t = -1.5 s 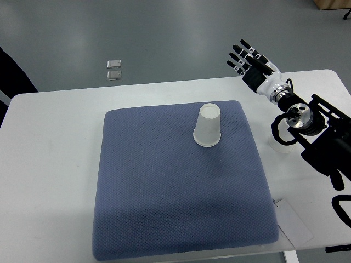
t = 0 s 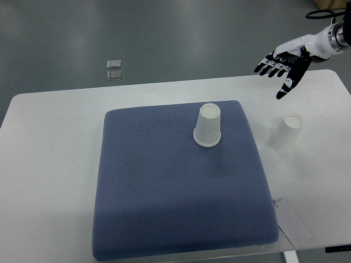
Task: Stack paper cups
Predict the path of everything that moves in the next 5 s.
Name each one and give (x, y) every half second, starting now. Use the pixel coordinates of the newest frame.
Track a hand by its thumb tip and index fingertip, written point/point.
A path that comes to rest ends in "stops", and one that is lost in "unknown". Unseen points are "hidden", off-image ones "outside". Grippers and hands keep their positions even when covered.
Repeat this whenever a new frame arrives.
white paper cup: (286, 134) (286, 134) (286, 134) (286, 134) (286, 134) (286, 134) (286, 134) (285, 135) (286, 130) (292, 112) (312, 49)
five-fingered robot hand: (278, 98)/(255, 71) (300, 98)/(266, 76) (302, 91)/(266, 69) (308, 117)/(277, 95) (301, 126)/(279, 100) (301, 131)/(281, 105) (298, 134)/(280, 112) (295, 137)/(280, 119) (294, 133)/(281, 118) (300, 115)/(287, 100) (326, 46)/(311, 29)

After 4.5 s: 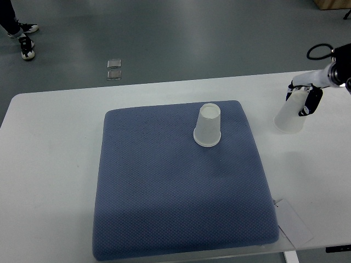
white paper cup: (292, 112) (312, 49) (295, 27) (225, 53) (197, 75) (203, 89) (206, 95) (210, 98) (211, 99) (209, 115) (208, 123)
five-fingered robot hand: (300, 115)/(287, 100) (327, 45)/(311, 29) (311, 23)/(289, 7) (235, 53)/(213, 38) (205, 77)/(185, 62) (210, 90)/(192, 76) (214, 97)/(196, 83) (217, 100)/(201, 85) (220, 102)/(202, 87) (221, 97)/(203, 79) (228, 64)/(217, 44)

